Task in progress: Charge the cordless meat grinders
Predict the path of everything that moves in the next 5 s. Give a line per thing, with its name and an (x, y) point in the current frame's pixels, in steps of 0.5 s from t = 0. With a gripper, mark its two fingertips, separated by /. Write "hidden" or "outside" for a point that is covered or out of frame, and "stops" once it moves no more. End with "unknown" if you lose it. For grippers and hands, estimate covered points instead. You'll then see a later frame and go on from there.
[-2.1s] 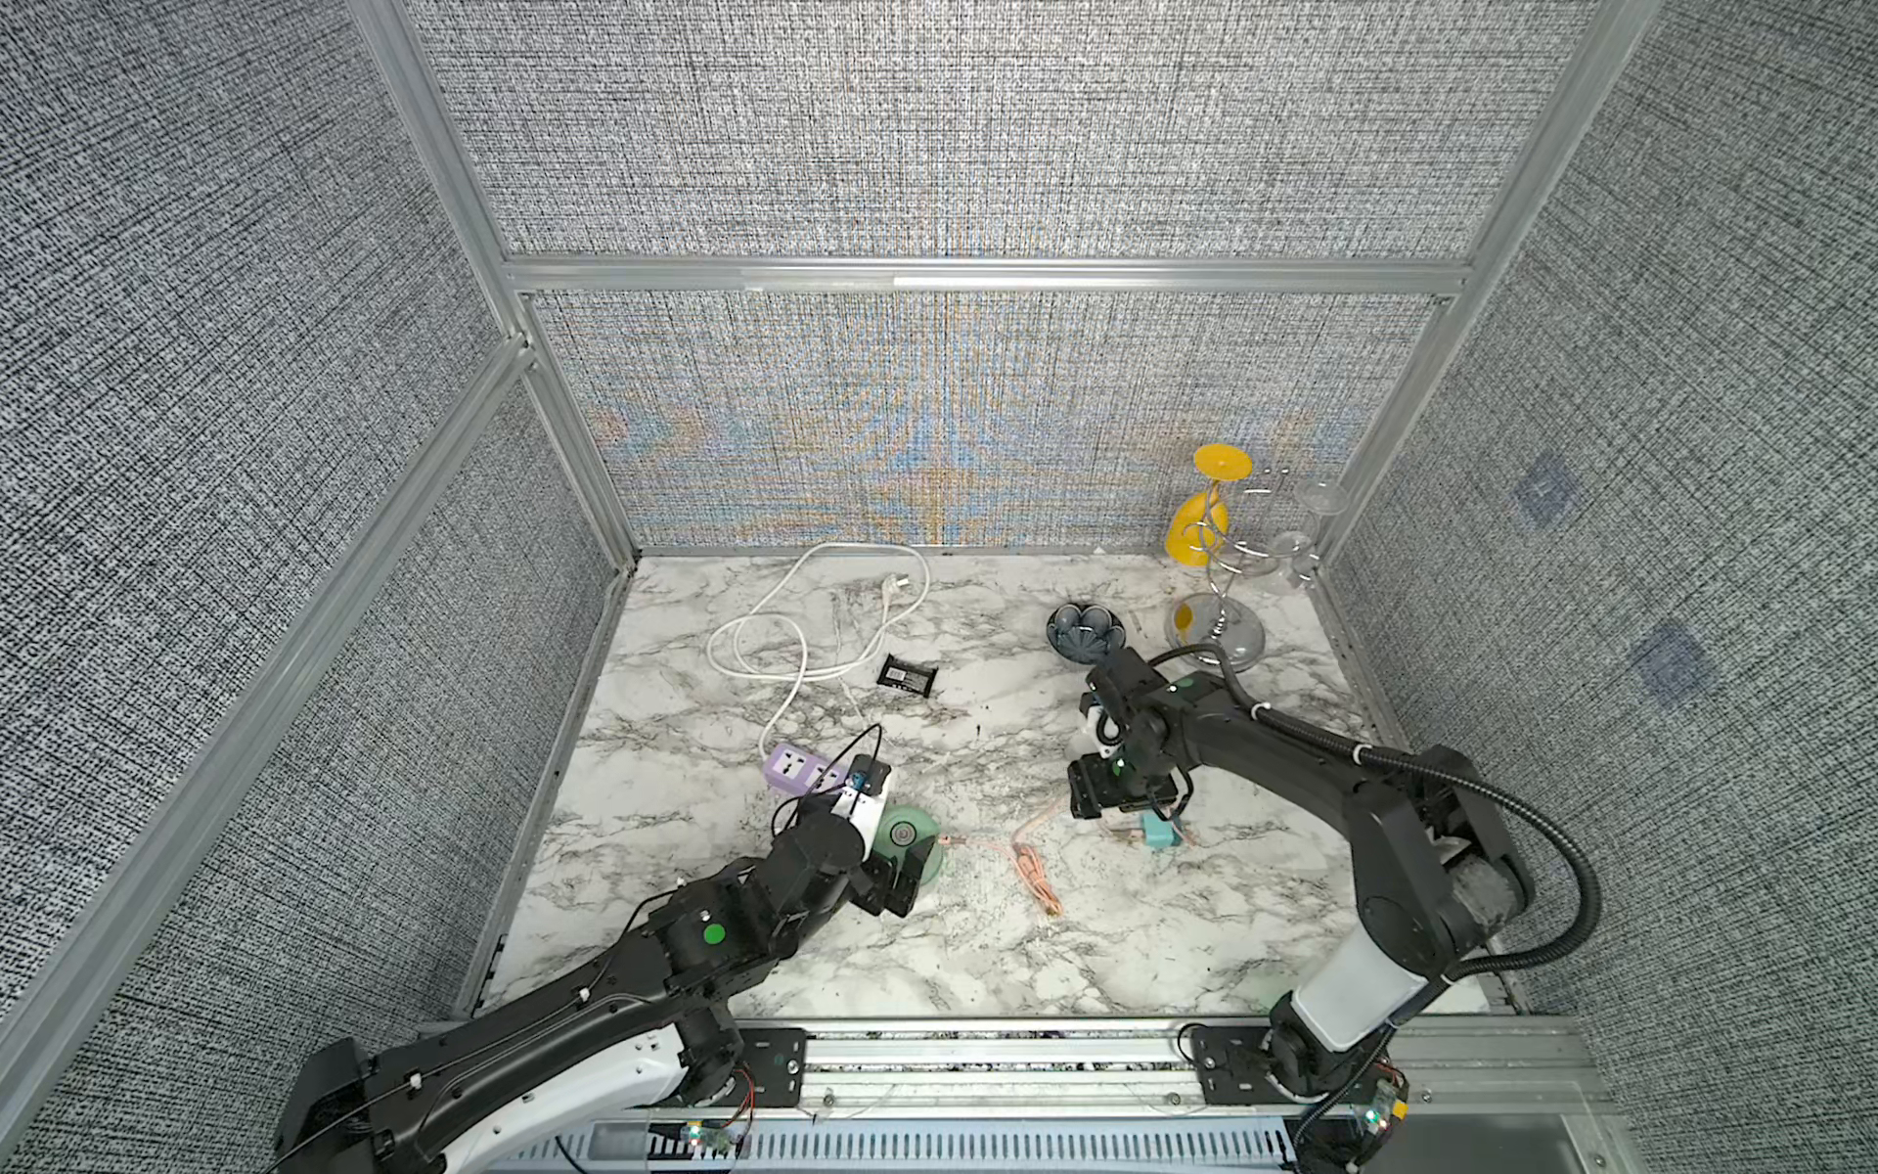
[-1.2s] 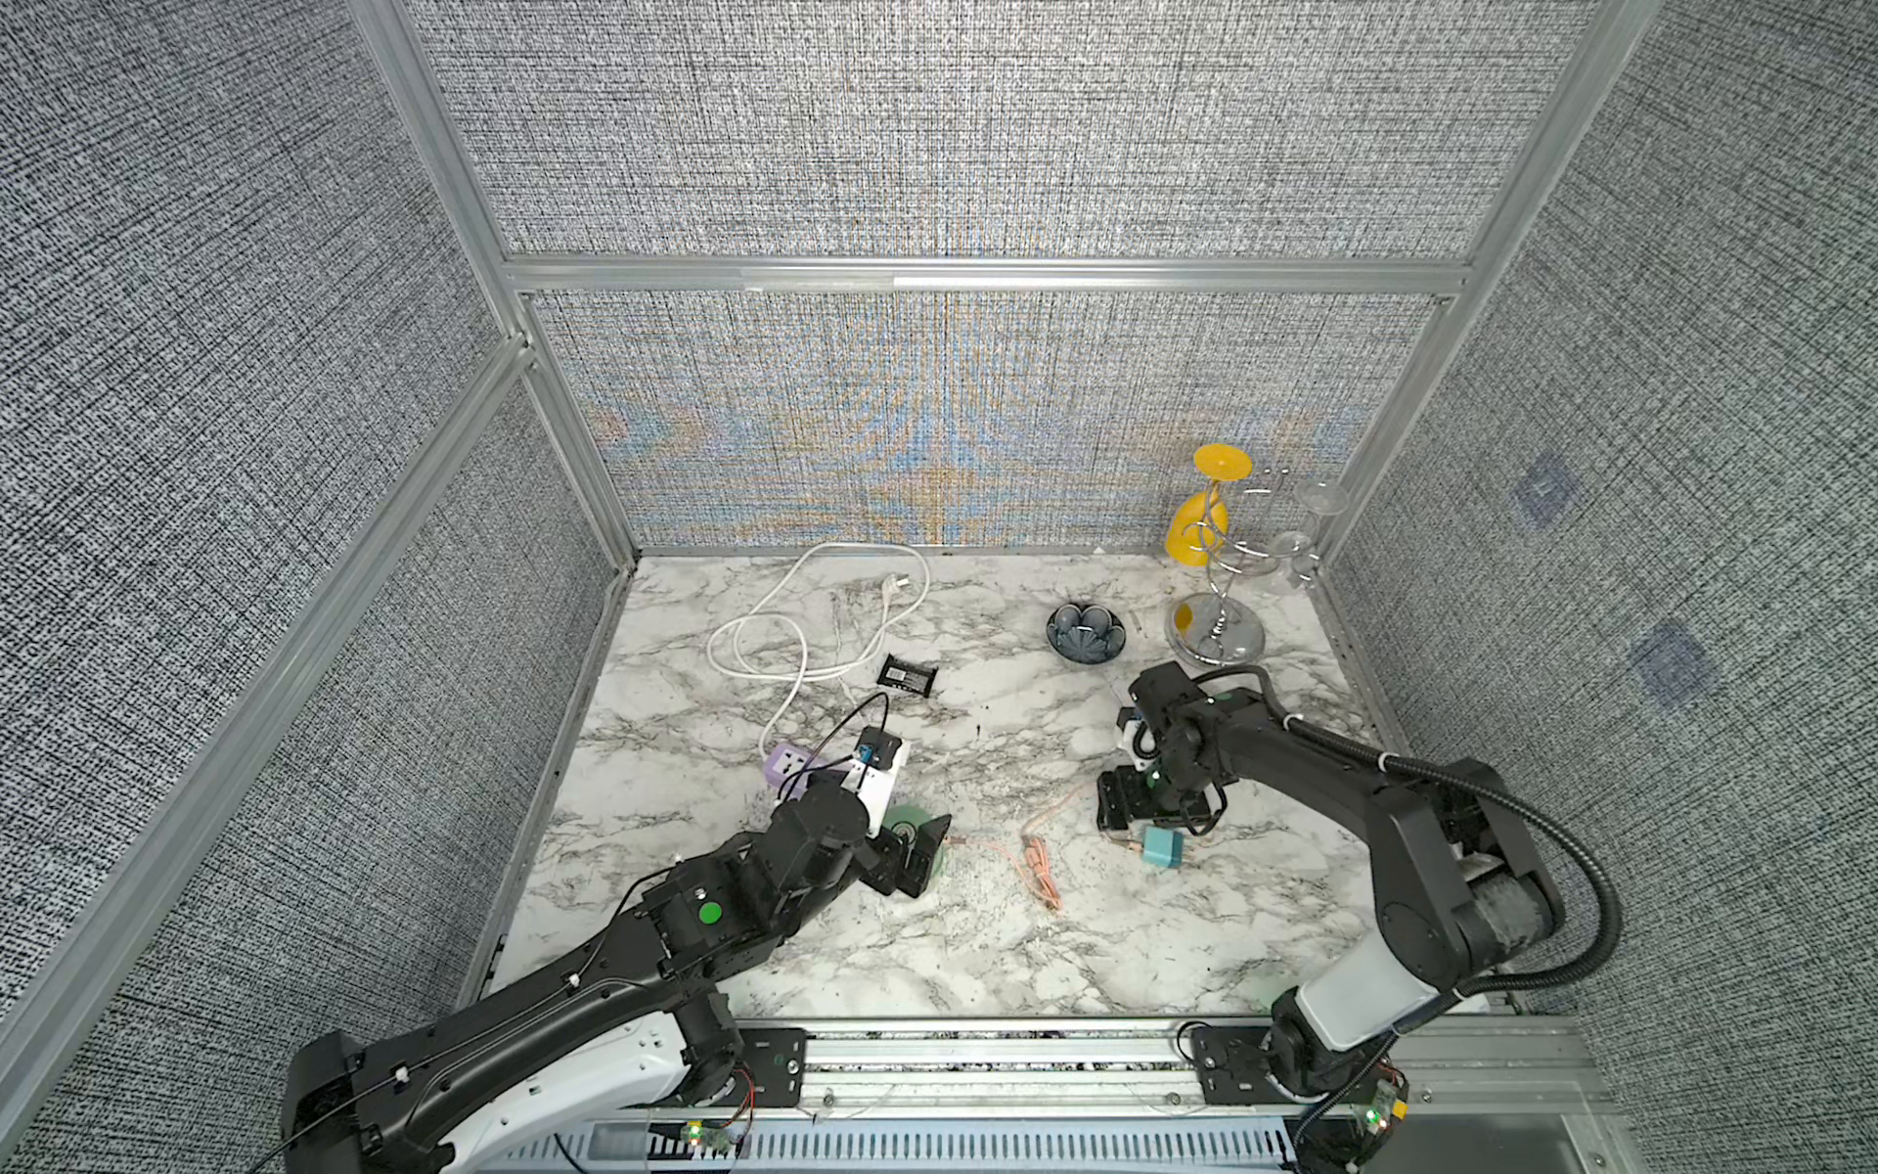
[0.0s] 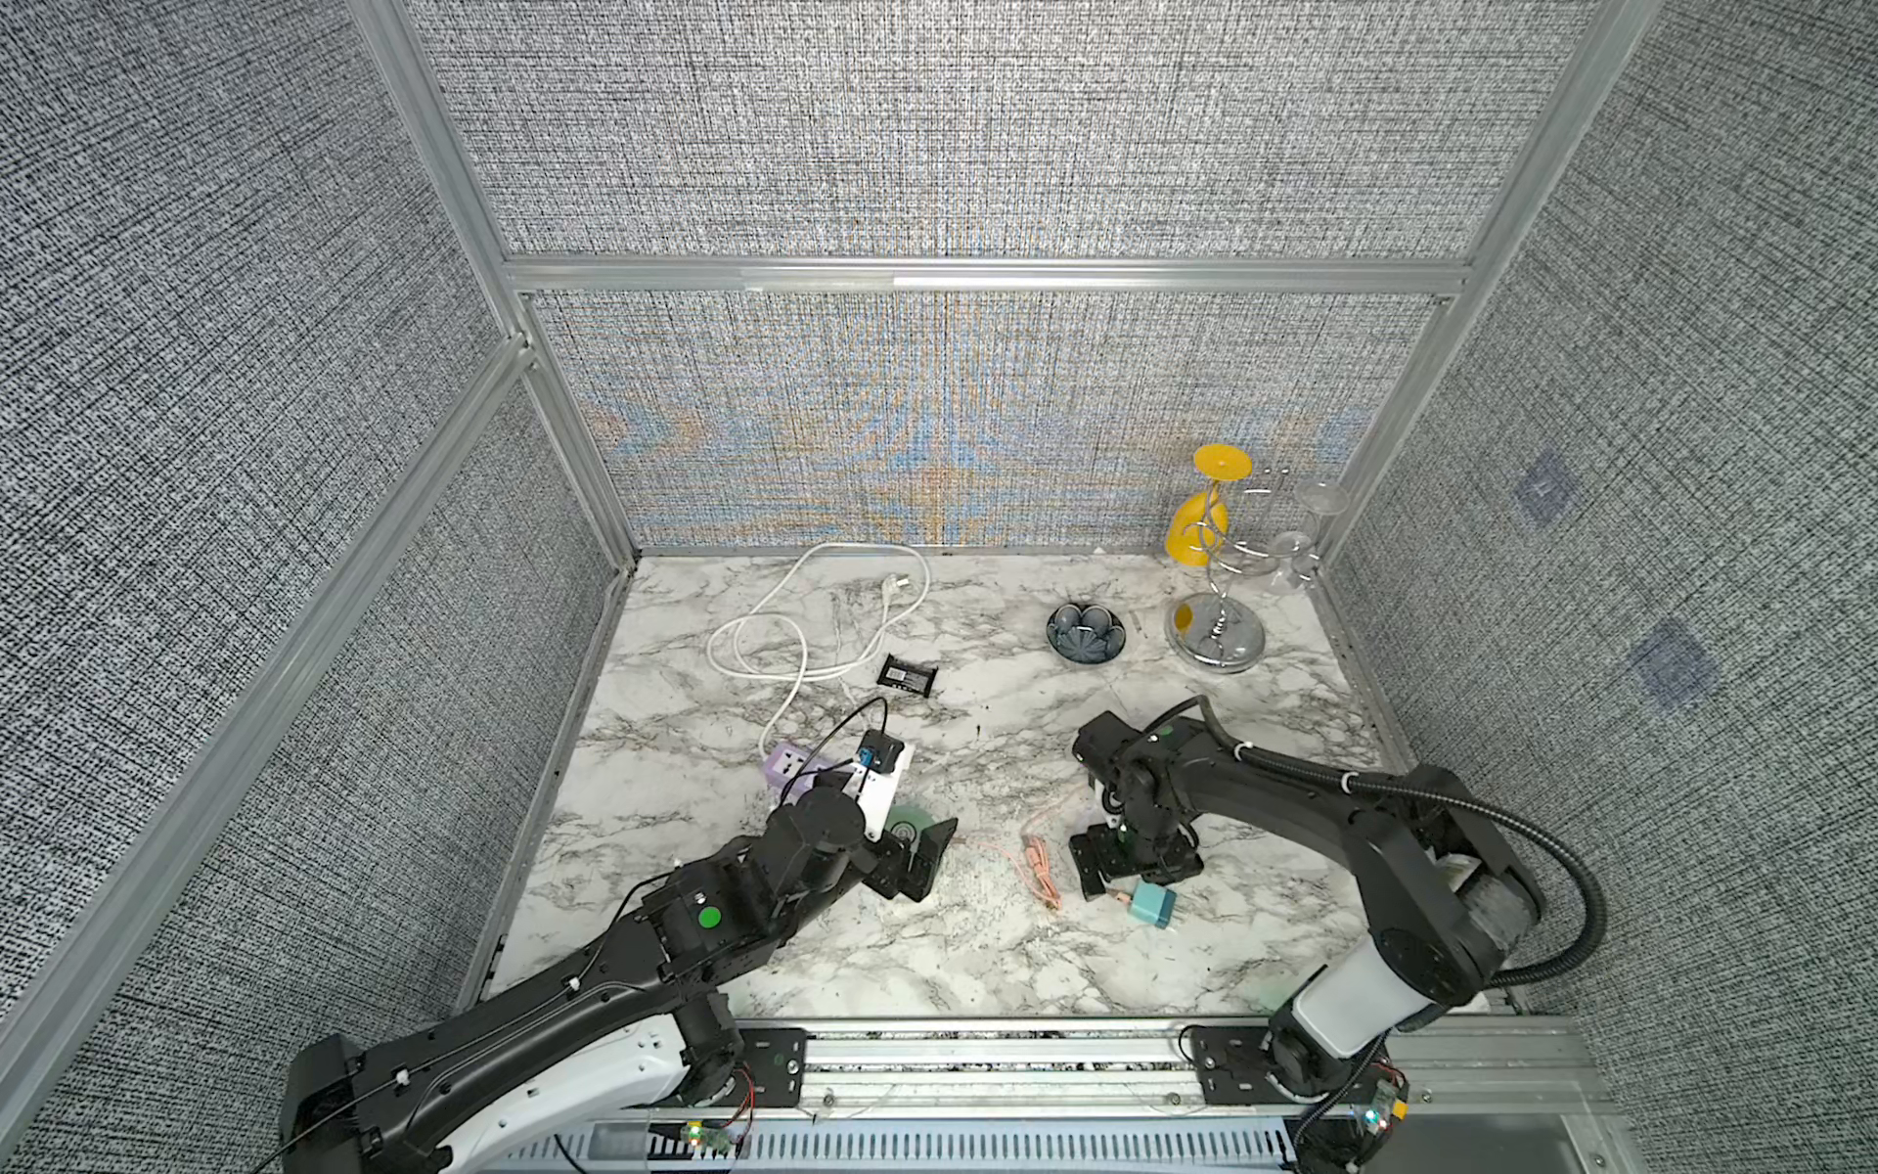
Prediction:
teal charger plug: (1153, 904) (1159, 913) (1145, 894) (1104, 843) (1086, 811) (1085, 814) (953, 789) (628, 721) (566, 719) hidden hidden
pink charging cable: (1042, 869) (1042, 869) (1056, 865) (1056, 846) (1051, 828) (1051, 828) (997, 822) (863, 807) (836, 804) stops
robot's left gripper: (881, 780)/(953, 823) (880, 782)/(952, 824) (885, 782)/(956, 824) (883, 782)/(955, 822) (878, 785)/(951, 825) (879, 782)/(952, 821) (855, 747)/(935, 770) (841, 691)/(913, 684) (756, 720)/(827, 702) (607, 702)/(672, 646) (570, 703)/(614, 659)
robot's right gripper: (1088, 896)/(1156, 884) (1118, 887)/(1154, 882) (1132, 870)/(1134, 870) (1065, 777)/(1068, 777) (1048, 785)/(1092, 779) (1057, 817)/(1101, 810) (1066, 794)/(1080, 791) (1037, 710)/(1042, 709) (1026, 723)/(1039, 720) (1005, 706)/(1037, 697) (1002, 730)/(1033, 718)

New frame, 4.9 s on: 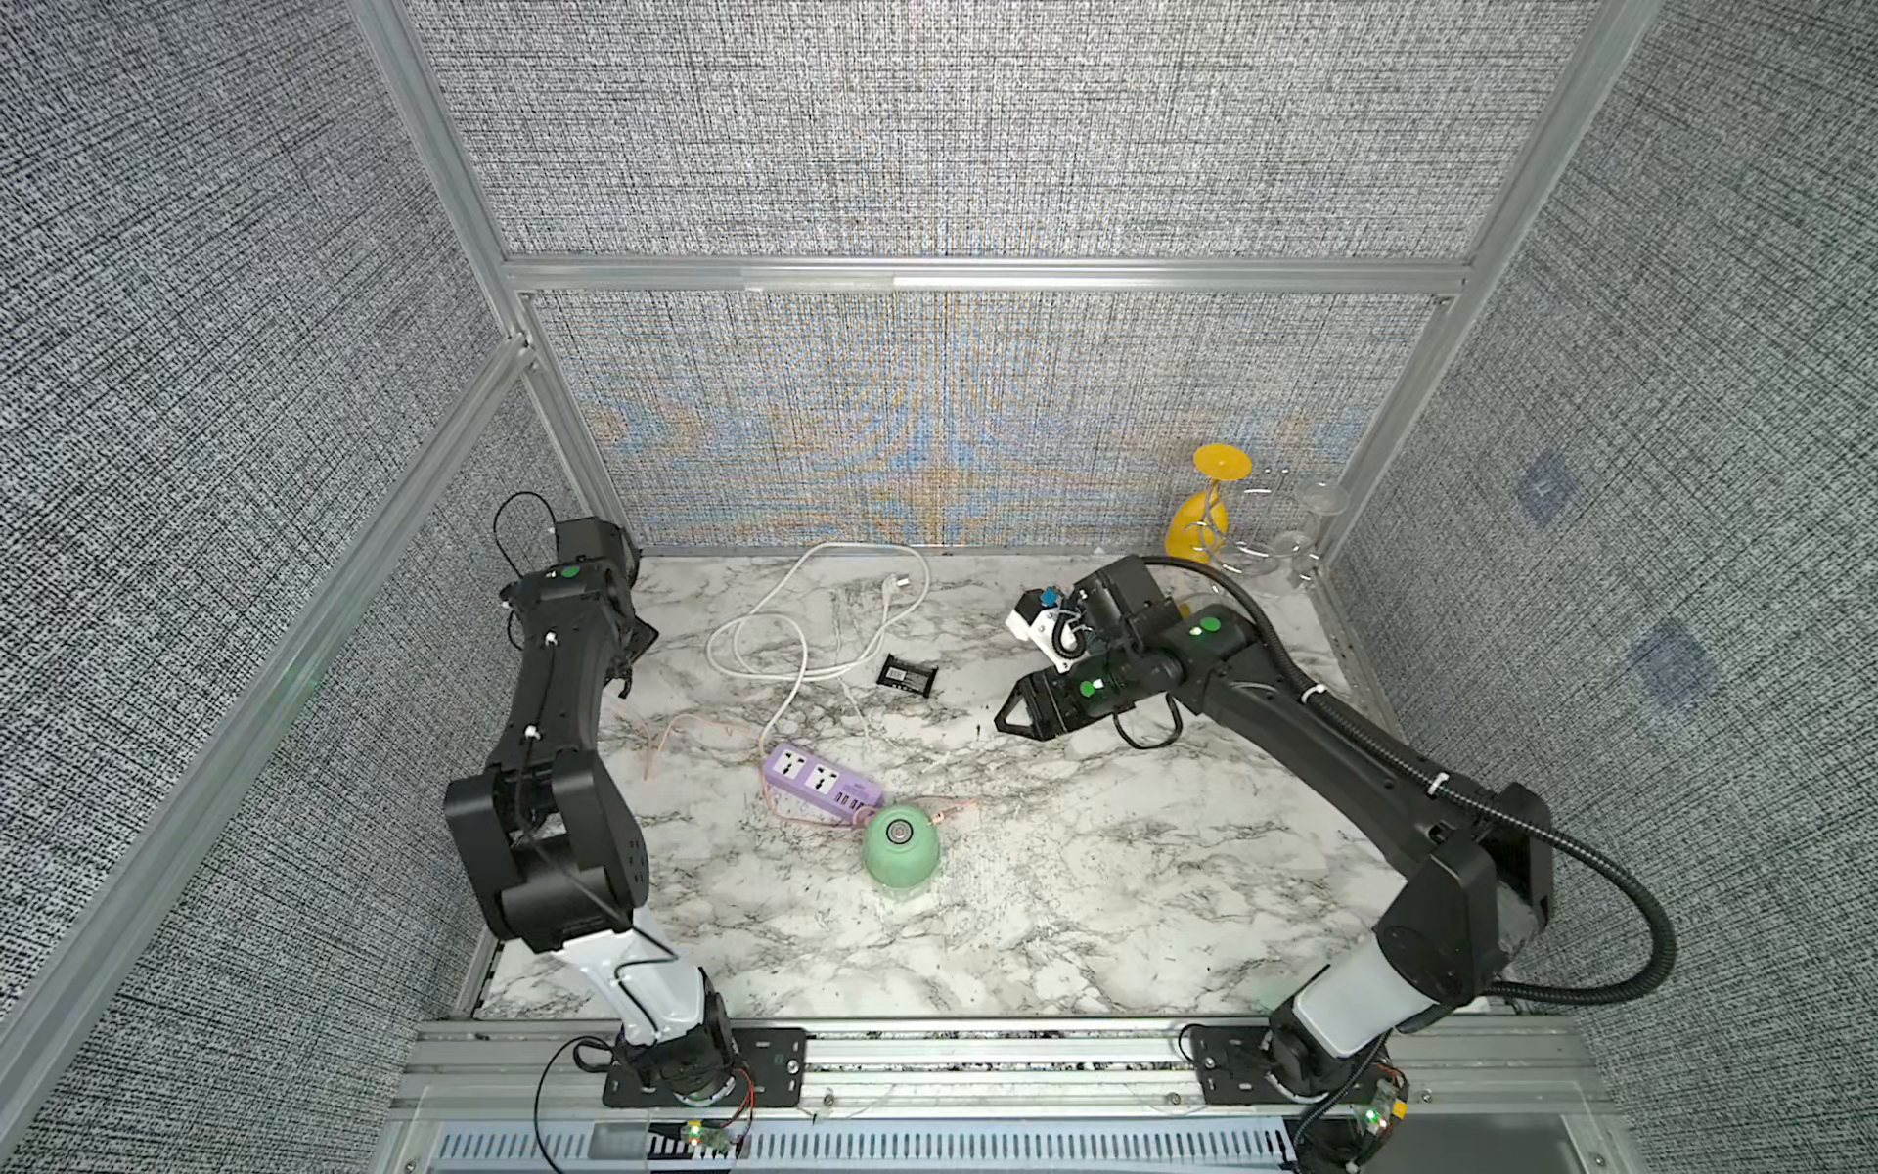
teal charger plug: hidden hidden (563, 725) (563, 722) hidden hidden hidden (889, 672) hidden hidden hidden
pink charging cable: (822, 801) (822, 801) (822, 801) (822, 801) (822, 801) (822, 801) (839, 804) (872, 801) (903, 799) (962, 804) (964, 805)
robot's left gripper: (572, 699)/(619, 652) (572, 723)/(603, 695) (598, 715)/(624, 694) (614, 701)/(615, 700) (608, 673)/(610, 672) (629, 658)/(631, 657) (726, 645)/(729, 645) (891, 678)/(894, 678) (1022, 731)/(1024, 732) (1080, 771)/(1083, 772) (1071, 773)/(1076, 775)
robot's right gripper: (999, 724)/(1030, 712) (999, 736)/(1031, 725) (993, 743)/(1027, 733) (986, 744)/(1019, 735) (985, 750)/(1018, 742) (1001, 731)/(1020, 734) (1030, 717)/(1045, 723) (1077, 725)/(1104, 735) (1117, 784)/(1154, 796) (1134, 815)/(1172, 829) (1137, 812)/(1176, 827)

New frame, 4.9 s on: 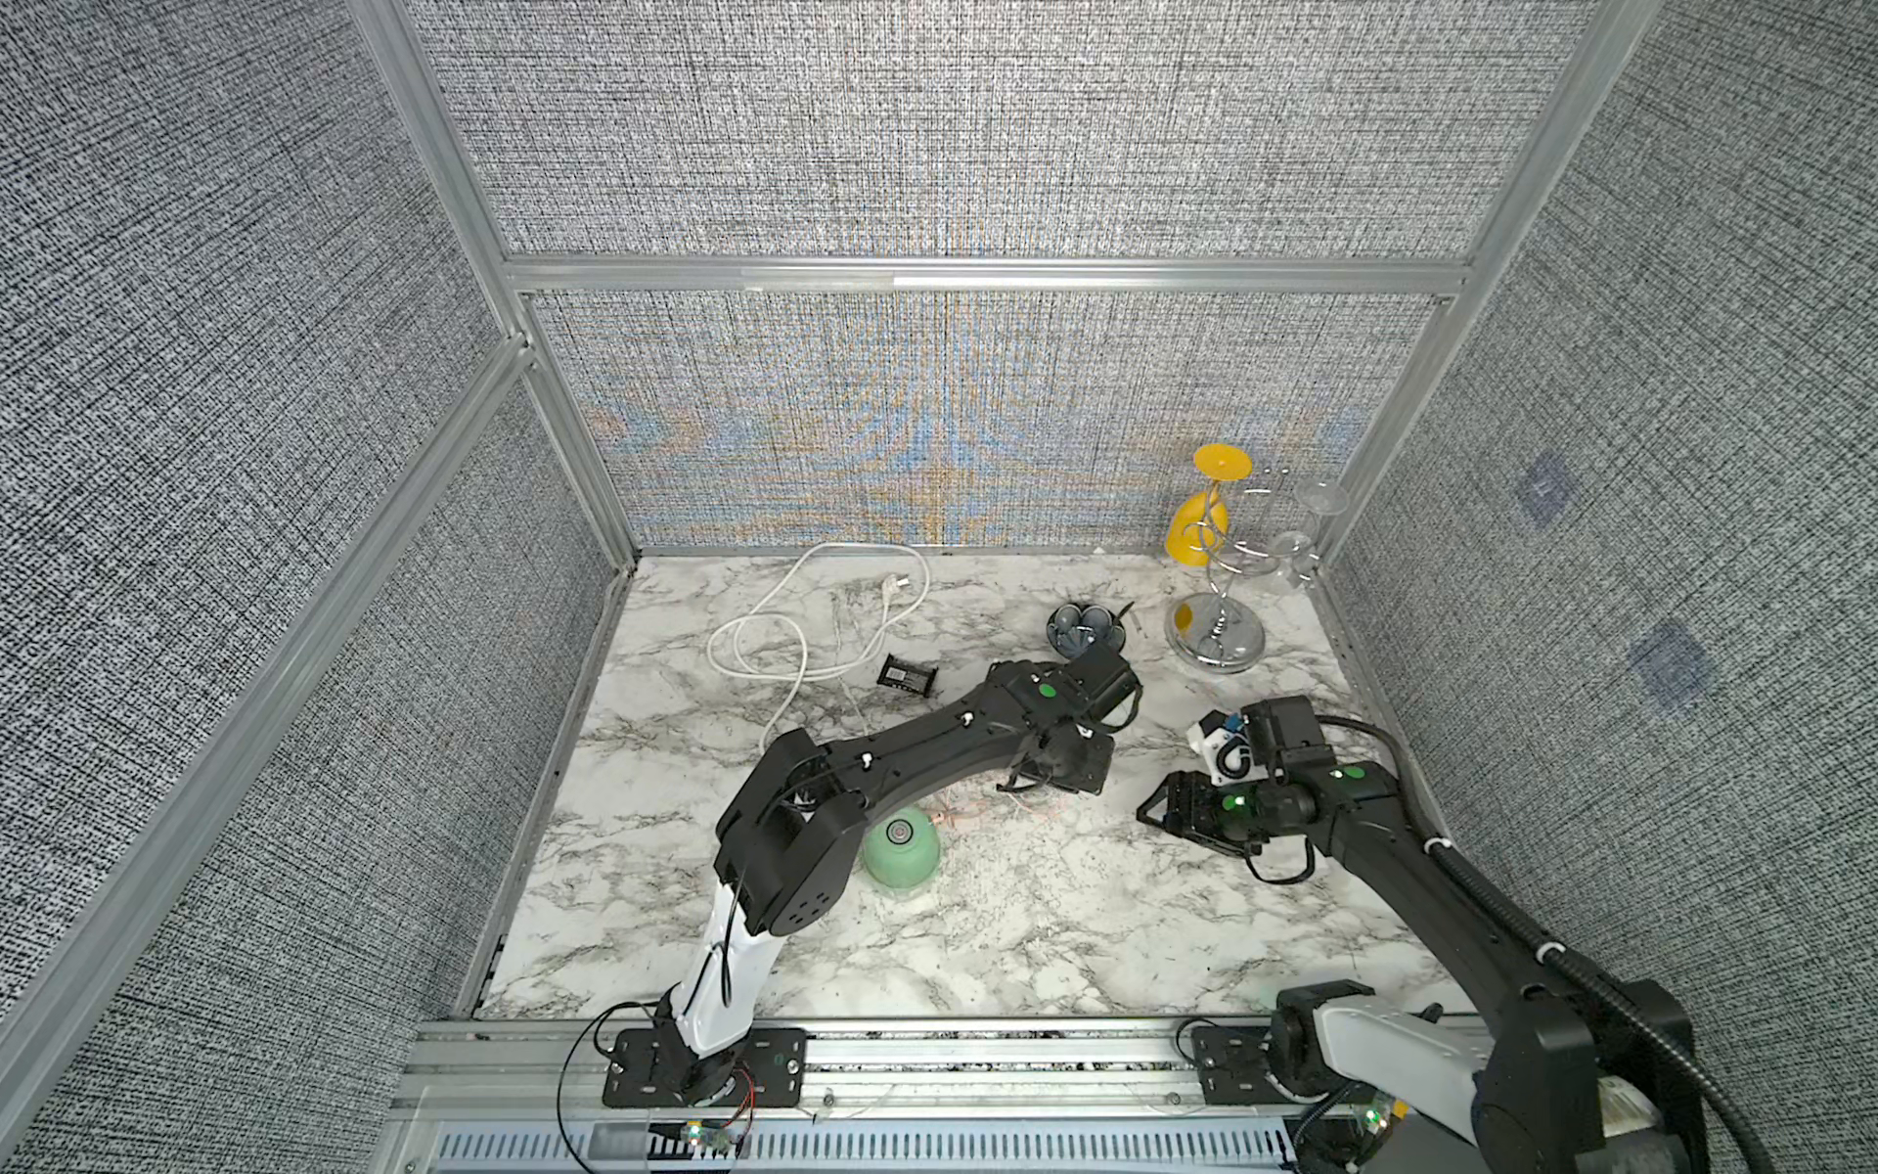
teal charger plug: hidden (1068, 792) hidden hidden hidden hidden (983, 613) (966, 624) (954, 616) (951, 608) hidden
pink charging cable: (962, 804) (977, 810) (977, 810) (977, 810) (976, 810) (962, 798) (945, 770) stops
robot's left gripper: (1075, 774)/(1078, 775) (1023, 764)/(1071, 777) (1029, 798)/(1078, 824) (1046, 776)/(1104, 806) (1049, 786)/(1089, 807) (1041, 704)/(1070, 712) (991, 608)/(1021, 602) (967, 634)/(989, 615) (944, 627)/(958, 601) (945, 614)/(954, 586) (944, 615)/(951, 586)
robot's right gripper: (1138, 815)/(1177, 830) (1118, 796)/(1154, 811) (1125, 821)/(1161, 837) (1132, 829)/(1171, 847) (1136, 822)/(1174, 839) (1135, 749)/(1168, 758) (1041, 672)/(1072, 656) (995, 660)/(1026, 642) (950, 644)/(983, 632) (939, 625)/(970, 616) (929, 608)/(953, 603)

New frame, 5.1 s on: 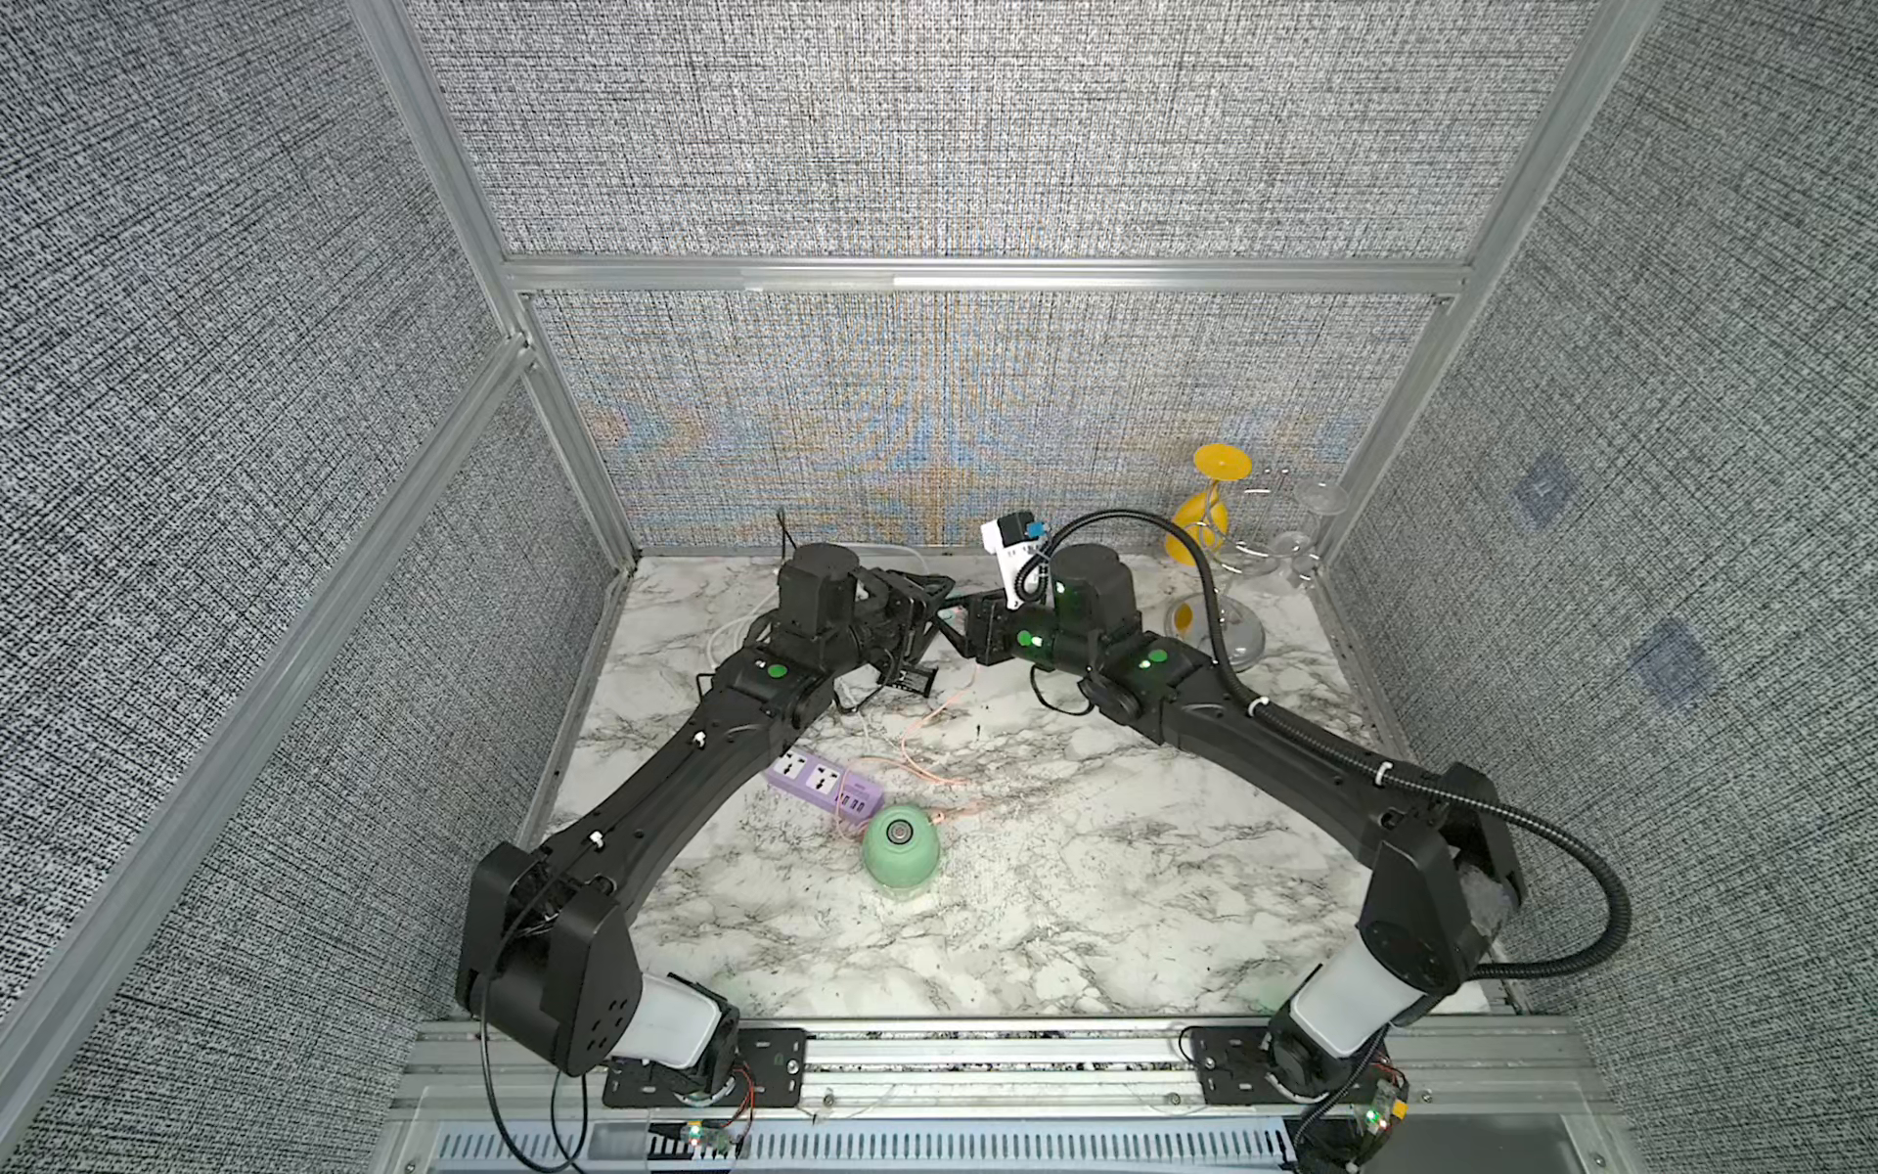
teal charger plug: hidden hidden (910, 593) (839, 687) (857, 722) (913, 696) (950, 694) (988, 693) (1004, 690) (1006, 690) (1027, 693)
purple power strip: (822, 781) (822, 781) (822, 781) (822, 781) (822, 781) (822, 781) (857, 750) (893, 720) (907, 707) (907, 707) (939, 710)
pink charging cable: (930, 772) (930, 772) (927, 772) (921, 787) (921, 787) (930, 787) (946, 780) (962, 774) stops
robot's left gripper: (944, 614)/(951, 585) (934, 622)/(940, 593) (834, 668)/(860, 601) (735, 799)/(779, 735) (729, 791)/(763, 732) (778, 785)/(808, 729) (884, 752)/(916, 703) (888, 700)/(929, 657) (840, 700)/(887, 666) (843, 703)/(891, 674) (887, 704)/(932, 687)
robot's right gripper: (927, 608)/(952, 604) (924, 614)/(930, 613) (909, 605)/(918, 602) (848, 693)/(858, 686) (861, 732)/(871, 724) (919, 702)/(929, 695) (978, 694)/(989, 689) (1009, 701)/(1021, 697) (1007, 699)/(1018, 695) (1012, 698)/(1023, 694) (1031, 699)/(1042, 695)

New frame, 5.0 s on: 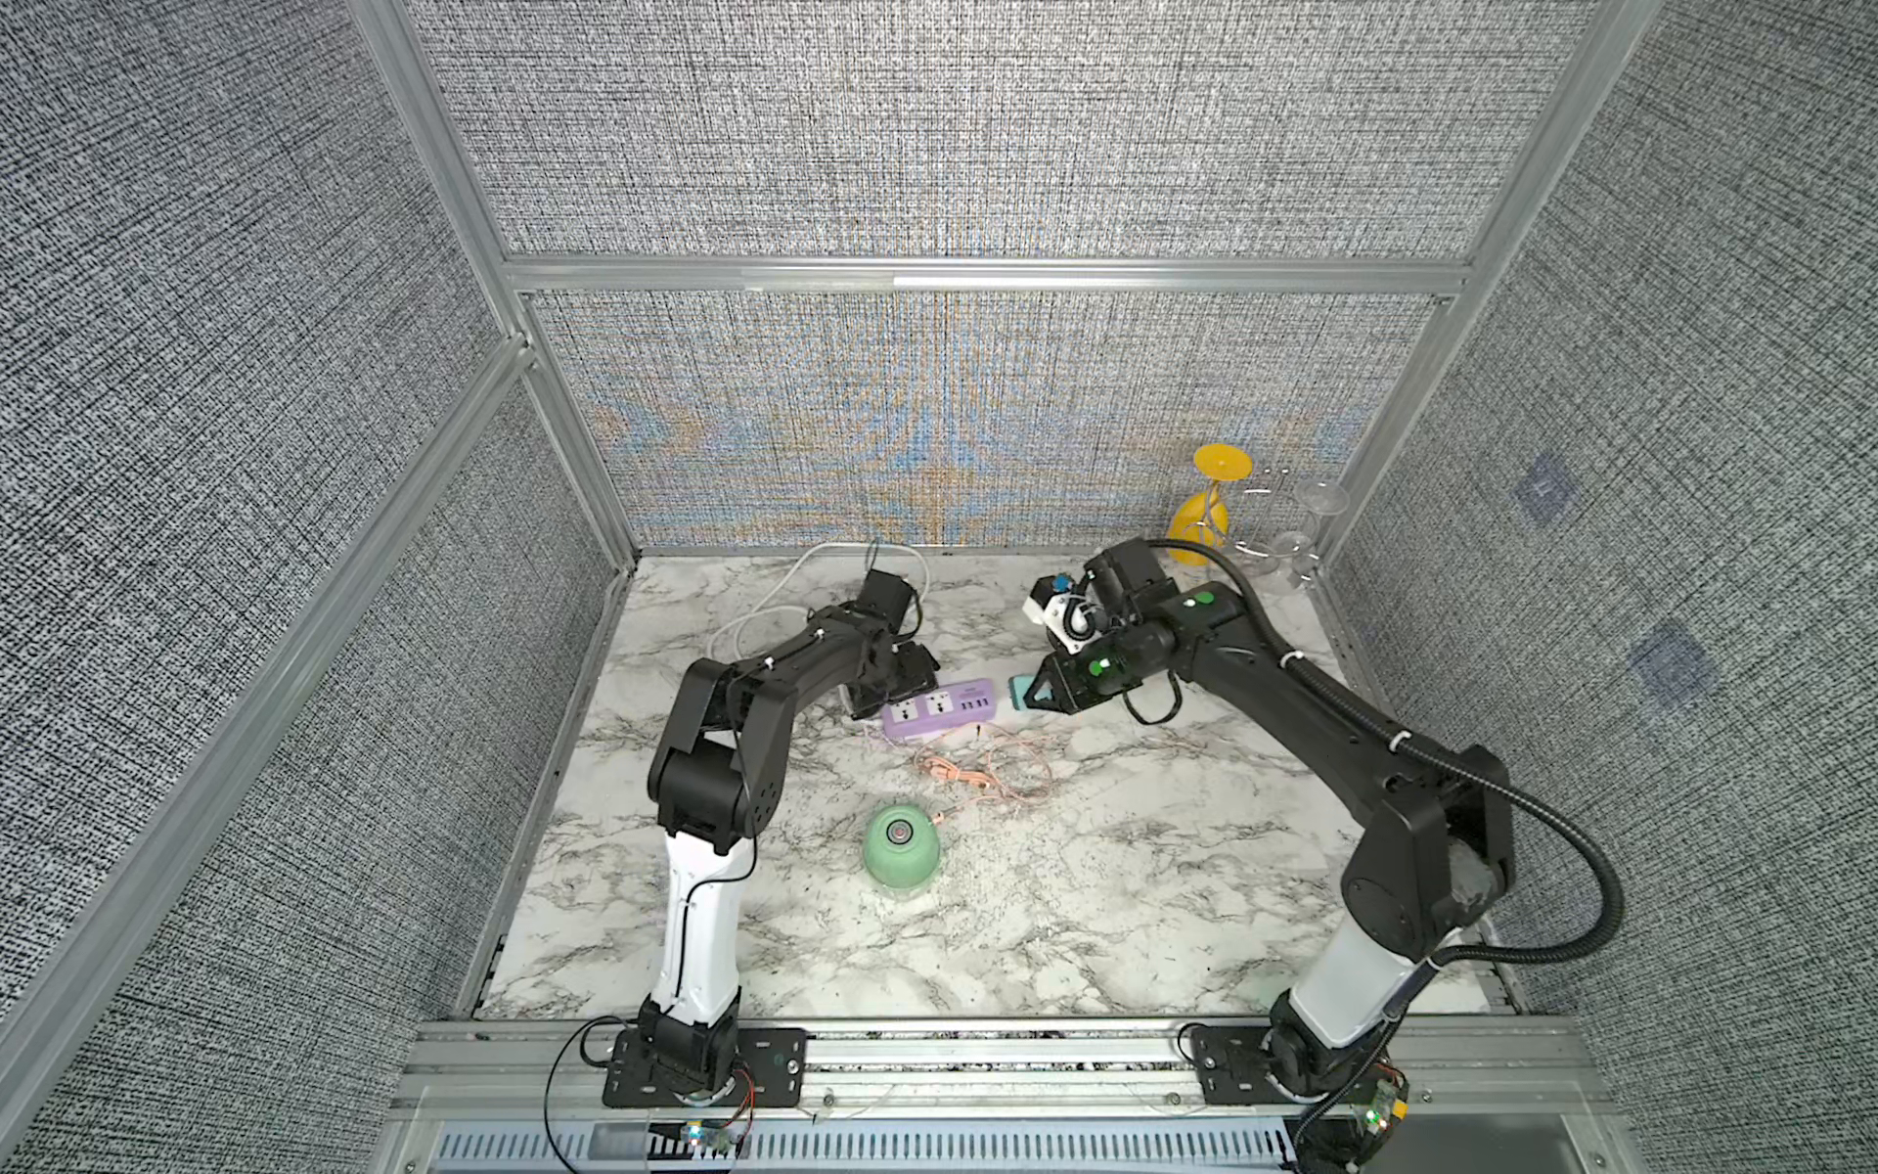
teal charger plug: (1027, 693) (1053, 715) (1066, 728) (1022, 728) (985, 734) (981, 748) (978, 761) (975, 761) (974, 768) hidden hidden
purple power strip: (939, 710) (972, 748) (977, 782) stops
pink charging cable: (968, 772) (995, 801) (998, 830) stops
robot's left gripper: (887, 704)/(932, 687) (965, 724)/(1012, 722) (994, 762)/(1036, 763) (940, 693)/(987, 682) (831, 748)/(884, 725) (796, 798)/(846, 767) (816, 820)/(860, 787) (819, 827)/(860, 793) (814, 828)/(854, 793) (808, 834)/(848, 798) (801, 849)/(841, 812)
robot's right gripper: (1031, 699)/(1042, 695) (1056, 712)/(1067, 708) (1072, 740)/(1084, 736) (1034, 742)/(1045, 735) (987, 737)/(994, 726) (995, 762)/(1000, 750) (994, 768)/(997, 755) (990, 765)/(991, 751) (992, 773)/(992, 759) (992, 776)/(991, 763) (990, 790)/(989, 775)

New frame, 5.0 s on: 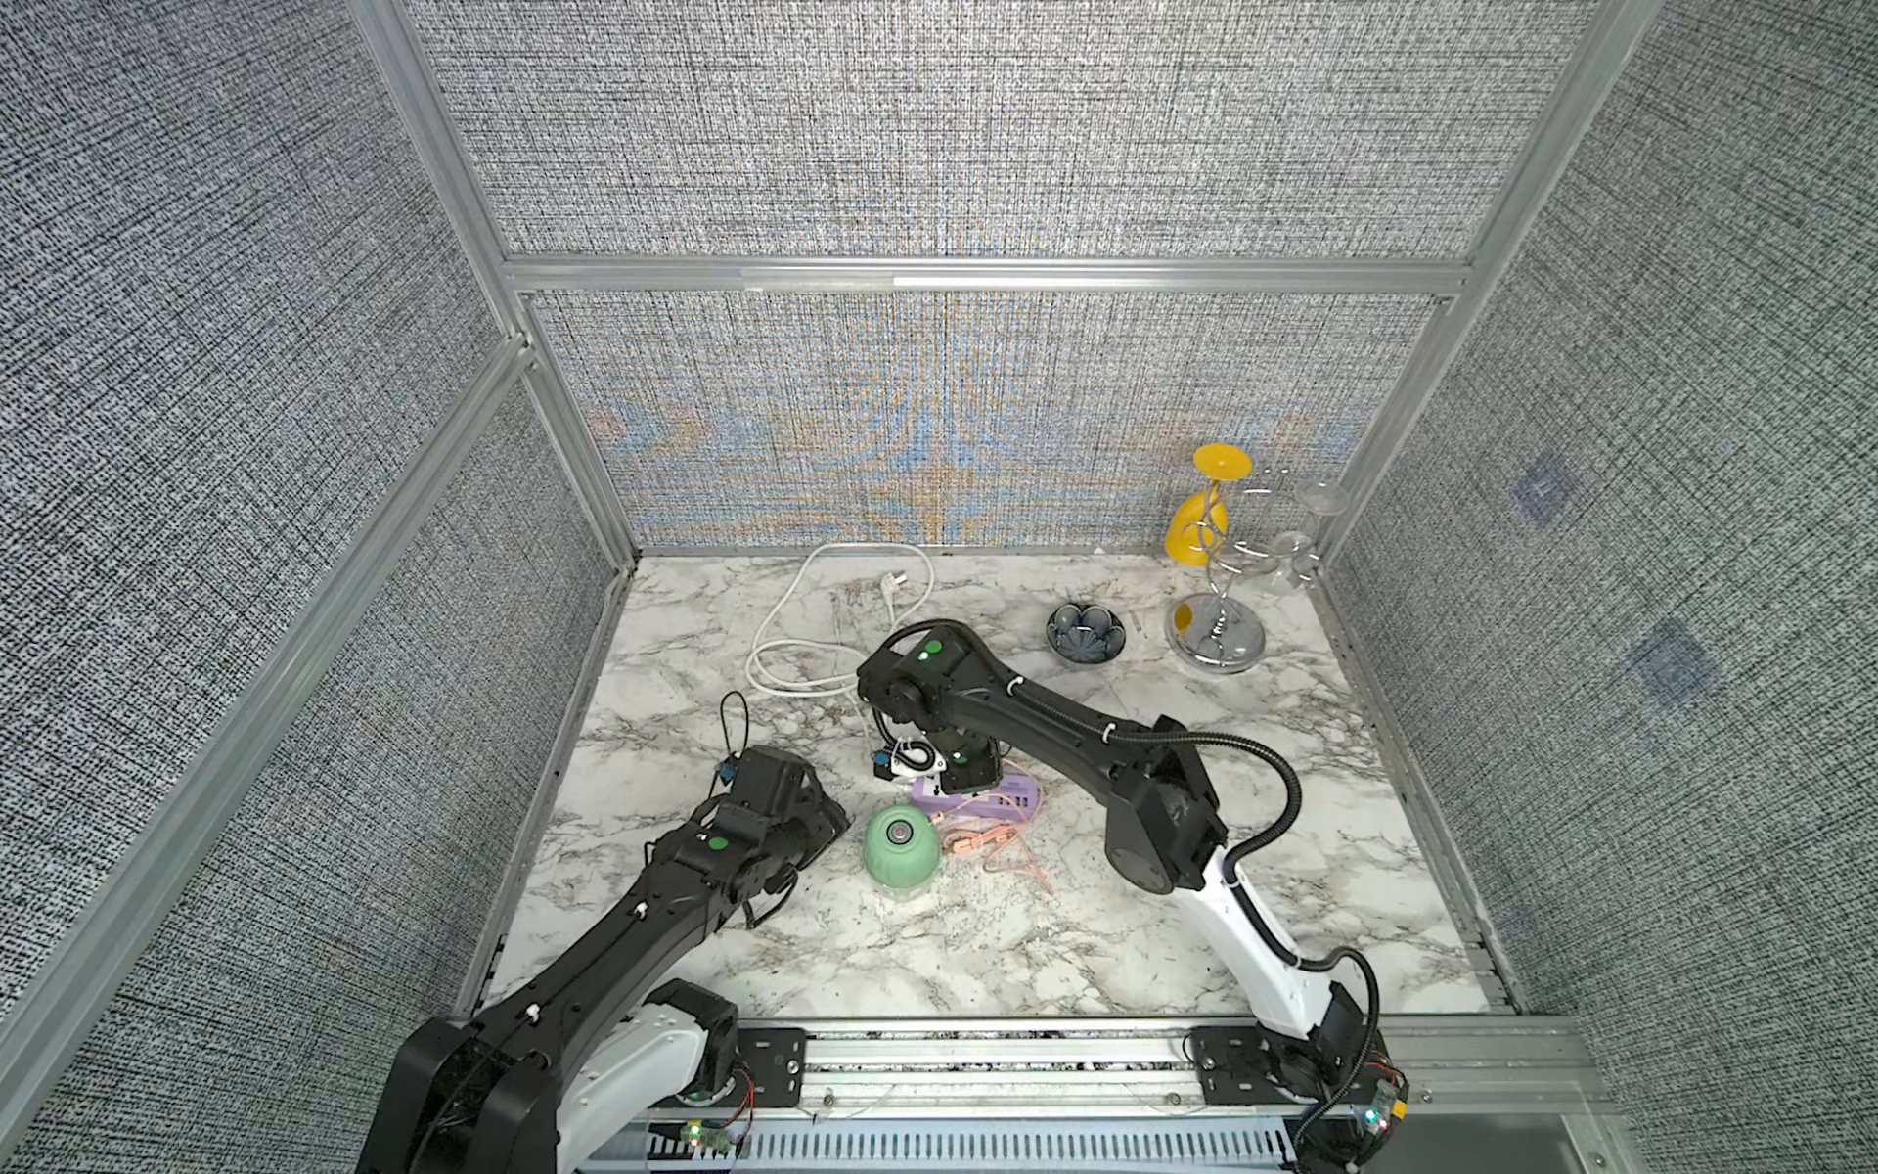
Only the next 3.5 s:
robot's left gripper: (801, 849)/(841, 812) (794, 856)/(832, 817) (797, 848)/(835, 810) (791, 826)/(834, 788) (726, 676)/(800, 655) (677, 723)/(753, 717) (665, 734)/(739, 720) (673, 715)/(747, 703)
robot's right gripper: (990, 790)/(989, 775) (989, 788)/(988, 772) (947, 809)/(950, 741) (942, 756)/(956, 685) (1010, 677)/(1064, 622) (1206, 728)/(1282, 726) (1201, 719)/(1276, 718) (1177, 712)/(1247, 709)

